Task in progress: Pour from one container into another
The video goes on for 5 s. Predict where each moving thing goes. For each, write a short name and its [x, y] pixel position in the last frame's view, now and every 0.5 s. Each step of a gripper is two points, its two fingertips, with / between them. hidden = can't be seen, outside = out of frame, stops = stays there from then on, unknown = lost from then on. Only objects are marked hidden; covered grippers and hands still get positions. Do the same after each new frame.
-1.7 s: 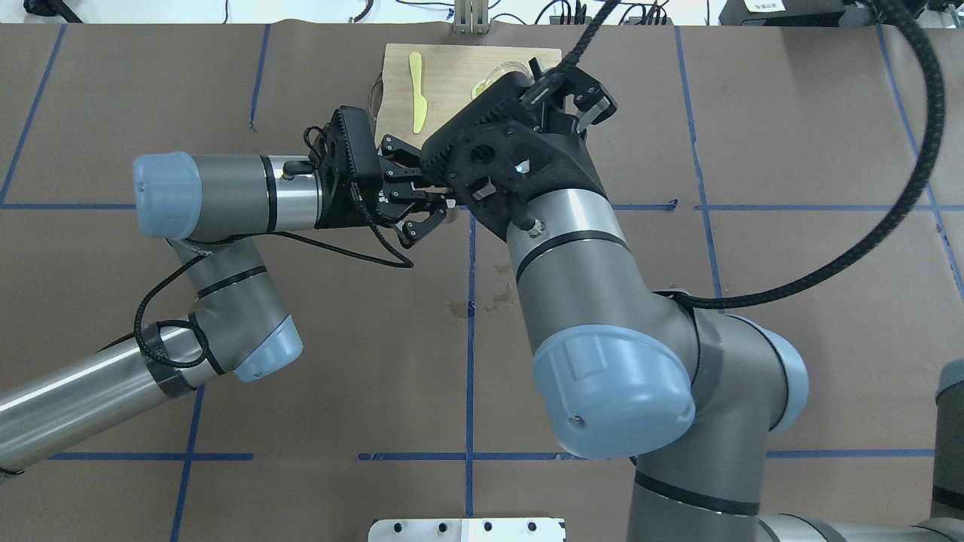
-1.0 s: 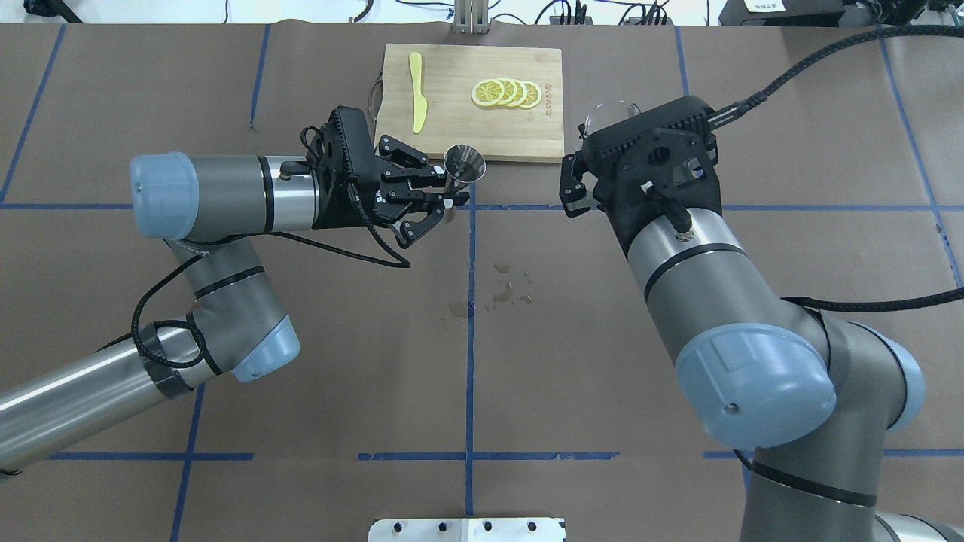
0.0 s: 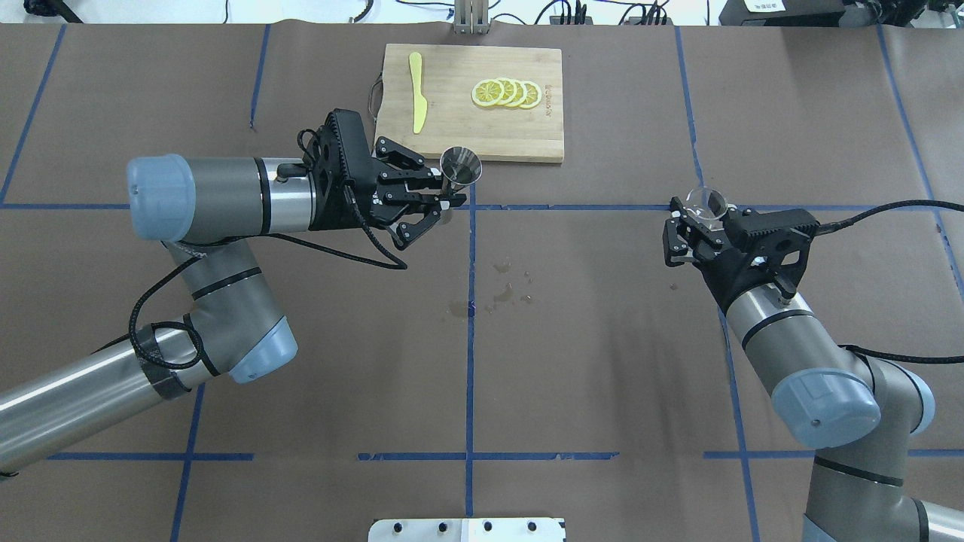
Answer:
clear glass measuring cup: [700, 211] [718, 232] [735, 253] [742, 269] [739, 277] stops
robot's right gripper: [676, 204]/[710, 199] [708, 225]/[740, 223] [726, 235]/[757, 233] [727, 251]/[758, 249] [720, 262]/[750, 259] [719, 268]/[749, 266] [718, 271]/[748, 268] [714, 273]/[753, 270] [706, 277]/[762, 272] [700, 257]/[759, 251] [713, 220]/[774, 212]

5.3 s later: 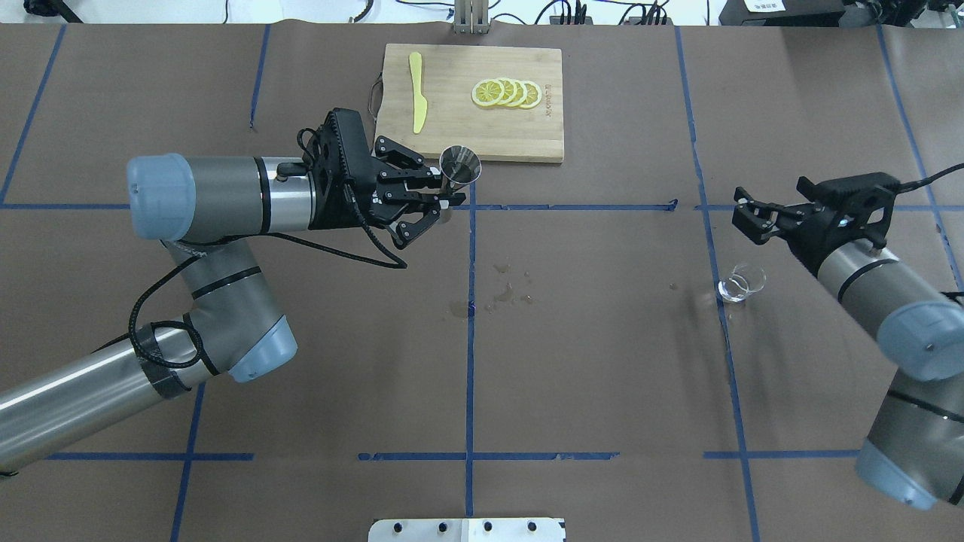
steel double-cone jigger: [459, 176] [458, 176] [457, 176] [412, 174] [323, 171] [235, 167] [134, 140] [72, 123] [84, 126] [82, 148] [97, 177]
robot's left gripper: [461, 187]/[465, 201] [461, 188]/[464, 202] [460, 188]/[464, 202] [448, 179]/[452, 193] [378, 168]/[382, 182] [256, 169]/[262, 182] [144, 134]/[153, 141] [88, 119]/[99, 122] [95, 124]/[110, 124] [86, 142]/[101, 140] [101, 173]/[116, 171]
robot's right gripper: [741, 194]/[800, 185] [850, 155]/[907, 144] outside outside outside outside stops

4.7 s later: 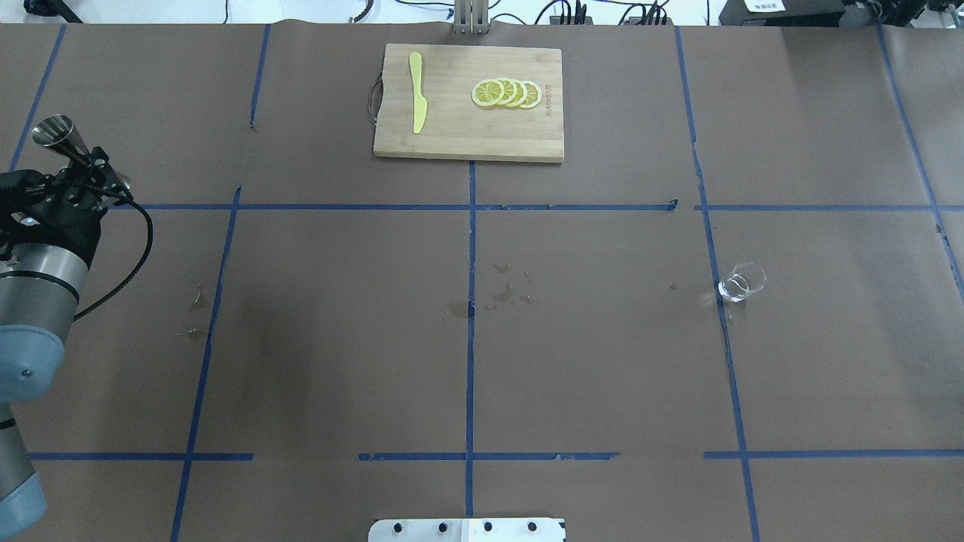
steel double-cone jigger: [81, 158] [110, 191] [138, 225] [163, 260] [171, 273] [177, 284] [179, 290] [178, 295] stops
robot's left gripper: [88, 154]/[103, 152] [112, 186]/[127, 183] [144, 223]/[158, 221] [168, 255]/[182, 254] [179, 270]/[192, 270] [184, 282]/[197, 282] [185, 284]/[198, 284] [174, 288]/[206, 287] [162, 291]/[213, 290] [147, 283]/[205, 279] [122, 262]/[180, 259]

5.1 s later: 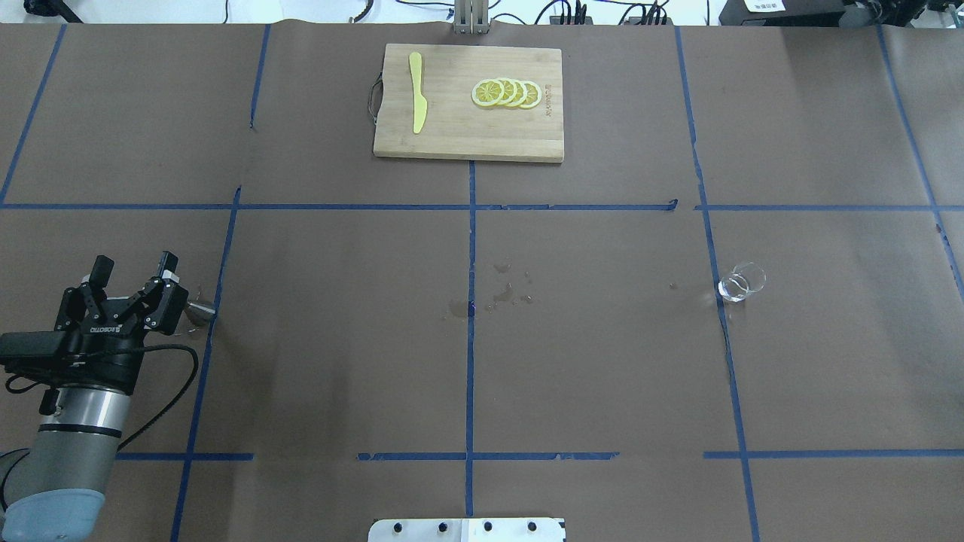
robot's left gripper: [107, 255]/[168, 253] [72, 236]/[140, 245] [95, 216]/[168, 232] [195, 178]/[278, 201] [244, 83]/[320, 124] outside/[170, 13] outside outside outside outside outside

